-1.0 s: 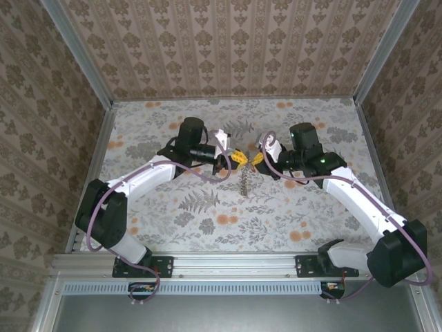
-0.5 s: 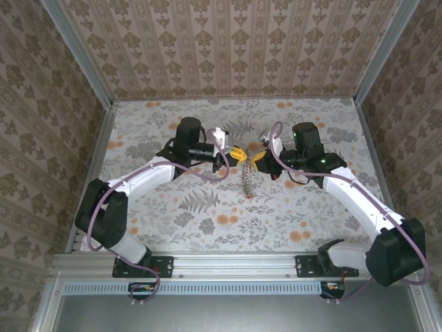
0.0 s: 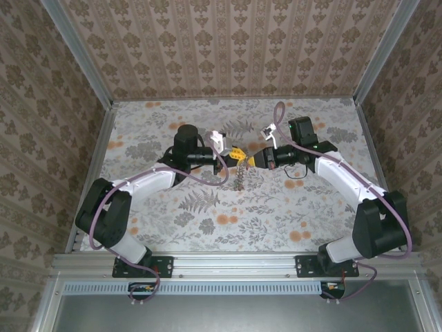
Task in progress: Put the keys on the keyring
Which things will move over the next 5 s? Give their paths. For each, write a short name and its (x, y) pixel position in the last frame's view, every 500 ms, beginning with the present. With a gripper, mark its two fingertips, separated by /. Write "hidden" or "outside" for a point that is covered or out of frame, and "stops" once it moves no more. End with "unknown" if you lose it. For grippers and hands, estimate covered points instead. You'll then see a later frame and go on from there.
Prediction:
metal keyring disc with tagged keys: (241, 172) (244, 175) (243, 176) (246, 179) (251, 184) (258, 190) (257, 193) (257, 196) stops
robot's left gripper: (245, 157)/(245, 157) (246, 157)/(246, 157) (246, 157)/(246, 157) (242, 160)/(242, 160) (255, 168)/(255, 168) (266, 181)/(266, 181) (275, 191)/(273, 196) (240, 157)/(243, 167) (155, 144)/(179, 153) (143, 156)/(166, 160) (144, 159)/(167, 164)
robot's right gripper: (249, 162)/(250, 162) (246, 159)/(247, 159) (248, 159)/(248, 159) (254, 157)/(254, 157) (282, 164)/(287, 166) (287, 173)/(292, 175) (293, 176)/(299, 179) (302, 158)/(326, 162) (298, 160)/(322, 160) (290, 161)/(313, 158) (296, 151)/(320, 151)

